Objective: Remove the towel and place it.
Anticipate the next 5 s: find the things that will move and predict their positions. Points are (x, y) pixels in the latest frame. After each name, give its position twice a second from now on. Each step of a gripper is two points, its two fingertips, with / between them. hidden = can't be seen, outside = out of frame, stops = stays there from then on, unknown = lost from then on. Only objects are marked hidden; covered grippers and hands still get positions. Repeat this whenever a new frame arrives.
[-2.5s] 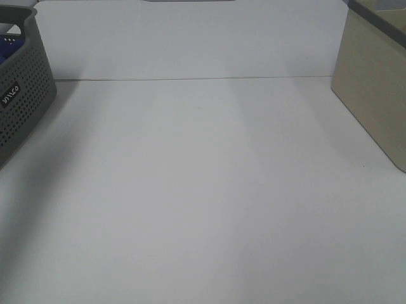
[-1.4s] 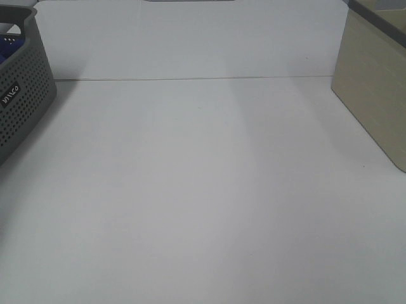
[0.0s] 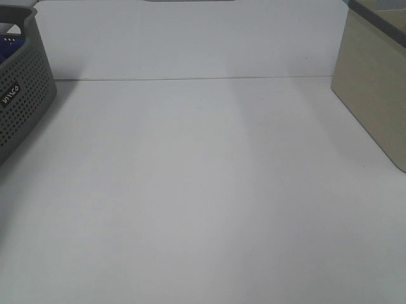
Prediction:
blue towel: (9, 49) (9, 49) (9, 50) (6, 55) hidden (51, 41) (67, 49) (89, 56) (102, 60) (105, 64) (107, 64)
right gripper: outside outside outside outside outside (370, 117)/(381, 111) (309, 71)/(323, 54) (213, 70)/(229, 50) (147, 78)/(164, 60) (150, 81)/(158, 73) (157, 77)/(159, 73)

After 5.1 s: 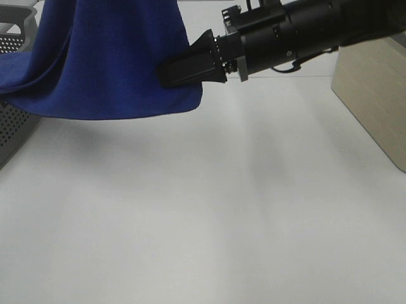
blue towel: (108, 63) (123, 63) (223, 71) (228, 64) (196, 52) (195, 49) (198, 48) (202, 46) (193, 48) (184, 51) (177, 53)

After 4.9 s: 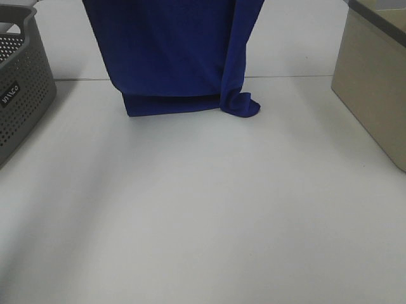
blue towel: (178, 53) (174, 54) (171, 54) (173, 52) (177, 51) (182, 52) (187, 53) (188, 55) (190, 58) (199, 87) (205, 154)
left gripper: outside outside outside outside outside outside outside outside outside (42, 64)/(47, 57) (39, 142)/(45, 134)
right gripper: outside outside outside outside outside outside outside outside outside (350, 101)/(346, 93) (351, 180)/(346, 171)

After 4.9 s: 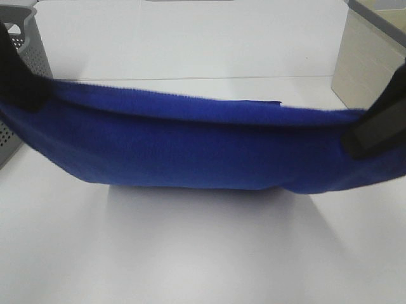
blue towel: (204, 141) (206, 190) (214, 216) (219, 220) stops
left gripper: (41, 105)/(46, 96) (36, 244)/(42, 236) outside outside outside outside outside outside outside (94, 205)/(89, 189) (65, 125)/(101, 123)
right gripper: (349, 150)/(344, 141) (356, 261)/(351, 253) outside outside outside outside outside outside outside (302, 159)/(335, 166) (289, 105)/(319, 111)

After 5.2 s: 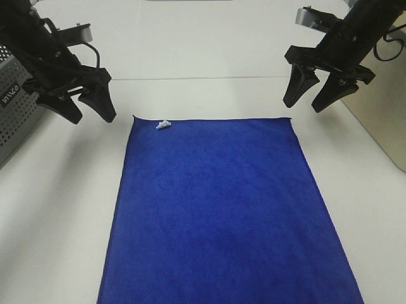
blue towel: (220, 222) (220, 222) (220, 222) (220, 222) (220, 222) (221, 220) (221, 220) (221, 220) (221, 213) (221, 204) (221, 196)
left gripper: (77, 122)/(110, 120) (95, 122)/(128, 124) (107, 124)/(139, 126) (115, 126)/(146, 128) (123, 129)/(154, 130) (144, 129)/(174, 130) (146, 129)/(175, 131) (153, 132)/(162, 133) (154, 114)/(158, 114) (153, 90)/(157, 90) (152, 70)/(156, 70)
right gripper: (287, 106)/(317, 110) (289, 107)/(320, 108) (285, 112)/(316, 112) (279, 120)/(309, 120) (272, 127)/(302, 128) (262, 130)/(291, 130) (264, 129)/(278, 129) (267, 128)/(272, 128) (266, 110)/(270, 109) (265, 87)/(269, 87) (263, 68)/(267, 67)

